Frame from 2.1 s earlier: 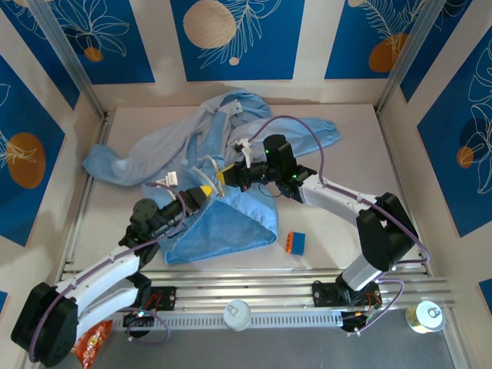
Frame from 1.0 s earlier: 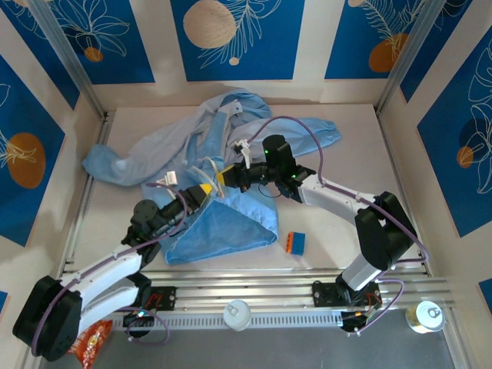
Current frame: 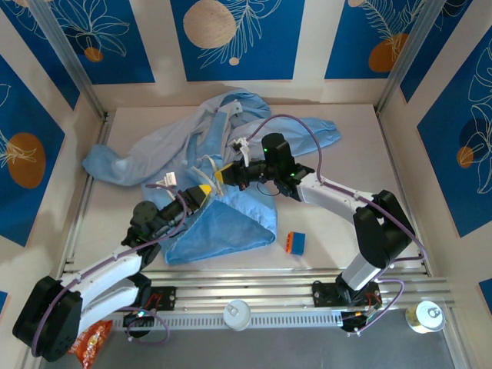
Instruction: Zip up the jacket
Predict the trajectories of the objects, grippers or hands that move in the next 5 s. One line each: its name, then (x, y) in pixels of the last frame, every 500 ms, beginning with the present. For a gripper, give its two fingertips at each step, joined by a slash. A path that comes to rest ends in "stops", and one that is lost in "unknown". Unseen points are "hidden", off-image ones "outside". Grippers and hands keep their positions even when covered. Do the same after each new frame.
robot's left gripper: (209, 187)/(209, 186) (208, 187)/(208, 187) (207, 187)/(207, 187) (205, 188)/(205, 188) (206, 192)/(206, 192) (205, 198)/(206, 193) (202, 198)/(203, 192) (207, 193)/(207, 188) (207, 192)/(207, 188) (208, 192)/(208, 192) (208, 205)/(208, 205)
robot's right gripper: (215, 175)/(216, 175) (215, 174)/(215, 174) (212, 170)/(213, 170) (212, 169)/(212, 169) (211, 171)/(211, 171) (212, 170)/(212, 170) (212, 169)/(212, 169) (212, 169)/(212, 169) (211, 170)/(211, 170) (211, 172)/(211, 172) (209, 184)/(209, 183)

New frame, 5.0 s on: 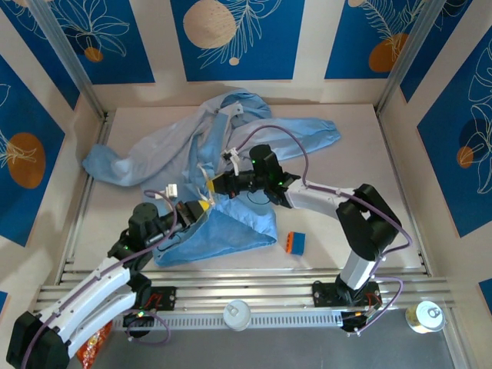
robot's left gripper: (208, 205)/(208, 205) (208, 225)/(208, 224) (207, 231)/(208, 231) (209, 227)/(209, 226) (208, 228)/(209, 228) (208, 228)/(209, 228) (208, 229)/(208, 229) (207, 232)/(207, 232) (206, 236)/(206, 236) (204, 241)/(205, 240) (203, 250)/(203, 250)
robot's right gripper: (209, 183)/(209, 183) (211, 191)/(217, 188) (224, 192)/(230, 184) (226, 237)/(229, 224) (219, 241)/(221, 228) (213, 236)/(215, 224) (213, 234)/(213, 228) (214, 233)/(214, 229) (213, 233)/(213, 233) (211, 235)/(211, 235) (210, 236)/(210, 236)

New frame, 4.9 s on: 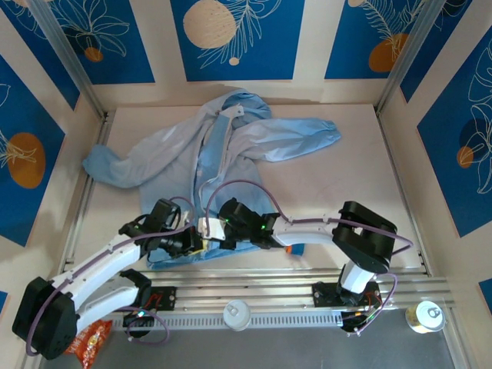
robot's left gripper: (204, 248)/(204, 248) (203, 251)/(203, 251) (207, 248)/(208, 248) (209, 247)/(209, 247) (209, 247)/(209, 247) (209, 247)/(209, 247) (209, 247)/(209, 247) (210, 241)/(210, 241) (195, 232)/(205, 228) (198, 244)/(206, 238) (206, 236)/(212, 230)
robot's right gripper: (209, 234)/(209, 234) (214, 244)/(214, 241) (215, 253)/(215, 244) (216, 253)/(216, 242) (217, 250)/(217, 245) (218, 247)/(219, 242) (218, 244)/(218, 243) (218, 236)/(219, 236) (218, 232)/(218, 231) stops

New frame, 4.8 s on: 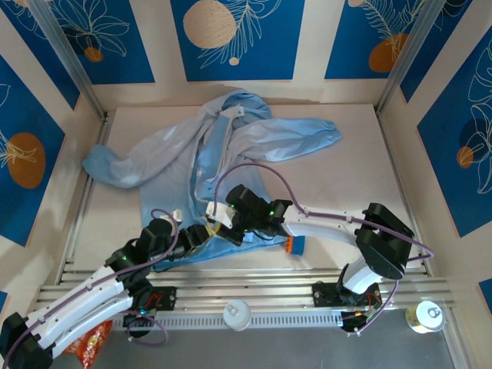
robot's left gripper: (204, 238)/(210, 232) (209, 233)/(212, 229) (208, 231)/(208, 231) (206, 231)/(206, 231) (203, 232)/(203, 232) (200, 231)/(201, 231) (197, 229)/(198, 229) (194, 229)/(195, 229) (201, 234)/(202, 234) stops
robot's right gripper: (218, 231)/(218, 231) (217, 229)/(217, 229) (215, 227)/(215, 227) (213, 224)/(213, 224) (210, 217)/(210, 216) (206, 210)/(206, 210) (203, 203)/(203, 203) (201, 203)/(201, 203) (210, 199)/(210, 199) (209, 187)/(209, 187) (207, 177)/(207, 177)

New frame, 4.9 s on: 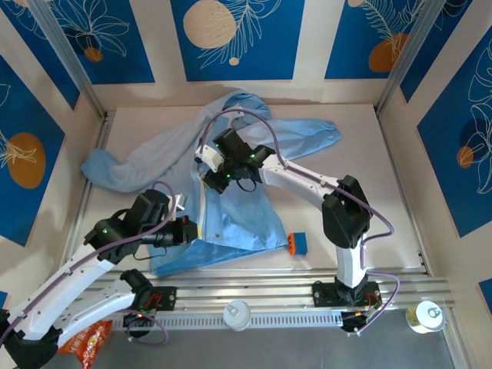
robot's left gripper: (199, 233)/(199, 233) (196, 233)/(197, 233) (192, 234)/(193, 234) (190, 235)/(191, 234) (189, 235)/(190, 235) (183, 238)/(184, 238) (180, 240)/(180, 240) (174, 240)/(175, 240) (170, 237)/(170, 237) (168, 233)/(168, 232) (165, 231)/(165, 230)
robot's right gripper: (207, 180)/(207, 179) (207, 164)/(207, 164) (206, 152)/(206, 152) (209, 142)/(209, 142) (214, 130)/(215, 130) (222, 122)/(222, 122) (231, 116)/(231, 116) (242, 109)/(242, 109) (242, 106)/(242, 106) (247, 106)/(247, 106) (247, 104)/(247, 104)

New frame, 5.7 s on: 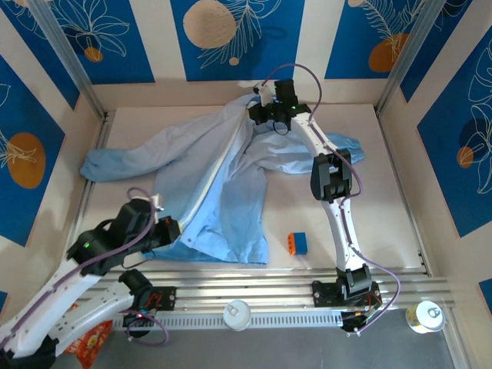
robot's left gripper: (179, 227)/(179, 227) (173, 226)/(173, 225) (166, 230)/(166, 230) (164, 232)/(164, 232) (162, 242)/(163, 242) (171, 243)/(171, 243) (173, 243)/(174, 243) (166, 231)/(181, 230) (208, 157)/(223, 157) (230, 138)/(240, 138) (238, 134)/(239, 134)
robot's right gripper: (249, 111)/(249, 111) (251, 101)/(251, 101) (250, 107)/(250, 107) (250, 97)/(250, 97) (278, 98)/(278, 98) (267, 112)/(268, 112) (245, 109)/(251, 108) (247, 112)/(254, 111) (260, 123)/(267, 123) (265, 120)/(272, 121) (267, 114)/(275, 115)

